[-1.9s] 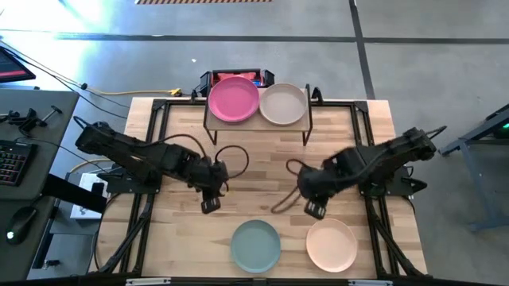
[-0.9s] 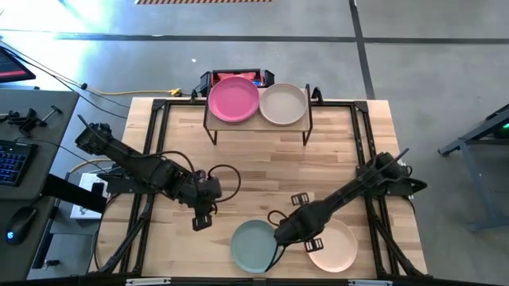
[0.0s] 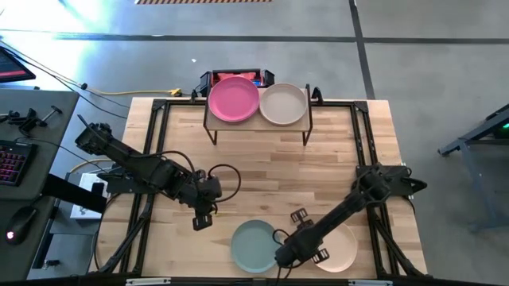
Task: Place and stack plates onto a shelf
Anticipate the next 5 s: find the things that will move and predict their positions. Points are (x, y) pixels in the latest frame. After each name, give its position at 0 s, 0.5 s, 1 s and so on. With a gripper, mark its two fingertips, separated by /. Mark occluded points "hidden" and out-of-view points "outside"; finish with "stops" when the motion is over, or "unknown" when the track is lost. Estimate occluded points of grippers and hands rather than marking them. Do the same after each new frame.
peach plate: (332, 245) (330, 246) (327, 248) (324, 250) (319, 248) (308, 235) (295, 200) (287, 155) (284, 111) (286, 83) (285, 92)
robot's left gripper: (214, 203)/(214, 209) (214, 203)/(215, 209) (214, 203)/(215, 209) (214, 203)/(215, 209) (214, 203)/(215, 209) (217, 195)/(218, 201) (221, 183)/(223, 190) (225, 160)/(227, 166) (223, 137)/(225, 143) (220, 128)/(223, 133) (220, 131)/(223, 136)
robot's right gripper: (313, 234)/(311, 230) (313, 233)/(311, 228) (309, 227)/(309, 226) (315, 225)/(315, 225) (315, 224)/(315, 224) (313, 213)/(313, 213) (307, 181)/(307, 181) (308, 139)/(308, 139) (305, 105)/(305, 105) (310, 84)/(310, 84) (309, 94)/(309, 94)

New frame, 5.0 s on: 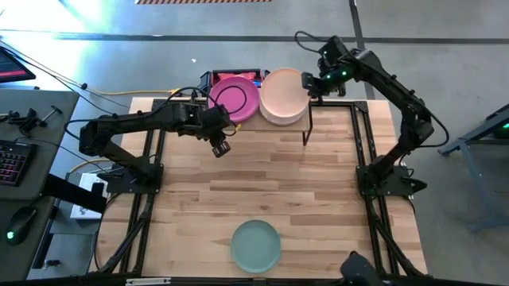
peach plate: (285, 92) (283, 102) stops
robot's left gripper: (220, 131)/(223, 136) (221, 133)/(224, 138) (221, 133)/(224, 138) (221, 133)/(224, 138) (221, 133)/(224, 138) (221, 133)/(224, 138) (221, 133)/(224, 138) (222, 139)/(225, 144) (212, 152)/(214, 157) (200, 170)/(202, 176) (196, 186)/(198, 192)
robot's right gripper: (309, 94)/(309, 94) (306, 102)/(306, 102) (304, 103)/(304, 103) (304, 97)/(304, 97) (303, 97)/(303, 97) (300, 98)/(305, 98) (299, 100)/(304, 100) (297, 109)/(302, 109) (291, 149)/(295, 147) (287, 183)/(292, 179) (276, 213)/(281, 209)

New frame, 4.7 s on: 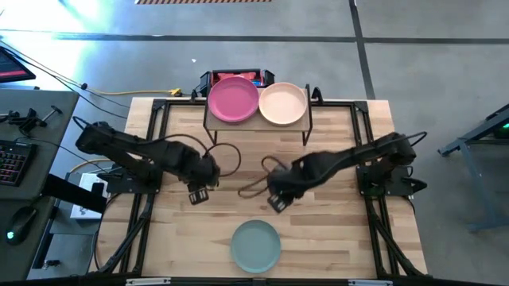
teal plate: (255, 246) (256, 246) (256, 246) (256, 246) (258, 244) (259, 241) (262, 213) (266, 179) (270, 145) (282, 101) (286, 90)
robot's left gripper: (199, 177)/(201, 183) (193, 191)/(195, 198) (193, 197)/(195, 203) (194, 198)/(196, 204) (195, 197)/(197, 203) (196, 195)/(198, 201) (198, 192)/(200, 198) (201, 186)/(203, 193) (207, 168)/(210, 174) (213, 147)/(216, 152) (214, 133)/(217, 138)
robot's right gripper: (283, 198)/(287, 194) (275, 219)/(280, 215) (271, 228)/(275, 223) (271, 231)/(275, 226) (274, 230)/(274, 230) (272, 224)/(272, 224) (273, 210)/(273, 210) (280, 179)/(280, 179) (290, 133)/(290, 133) (303, 96)/(303, 96) (307, 87)/(307, 87)

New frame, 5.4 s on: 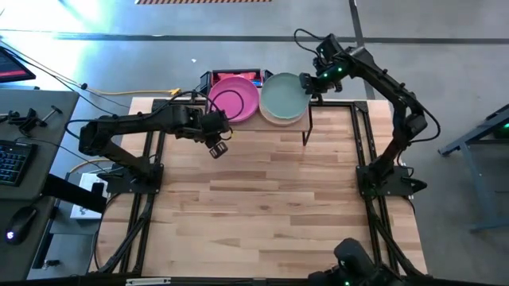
robot's right gripper: (306, 93)/(306, 93) (304, 97)/(304, 97) (305, 97)/(305, 97) (305, 97)/(305, 97) (304, 96)/(304, 96) (302, 96)/(305, 96) (302, 97)/(306, 97) (306, 100)/(310, 100) (302, 109)/(306, 108) stops

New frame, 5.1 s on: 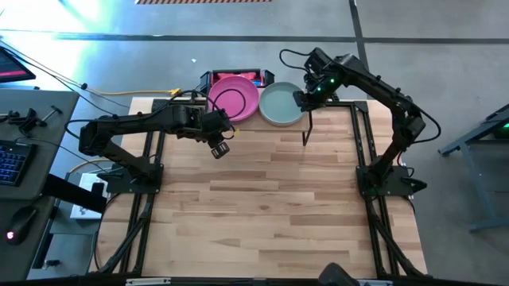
robot's left gripper: (217, 132)/(221, 137) (205, 128)/(208, 133) (177, 113)/(180, 117) (180, 127)/(183, 131) (200, 149)/(201, 153) (206, 159)/(206, 164) (207, 158)/(207, 163) (206, 155)/(207, 160) stops
robot's right gripper: (301, 111)/(305, 111) (297, 114)/(300, 112) (304, 108)/(305, 104) (311, 130)/(312, 126) (320, 141)/(320, 137) (324, 149)/(323, 144) (323, 157)/(322, 152) (321, 146)/(322, 142) (314, 154)/(315, 150) (315, 158)/(316, 154) (315, 158)/(316, 154)

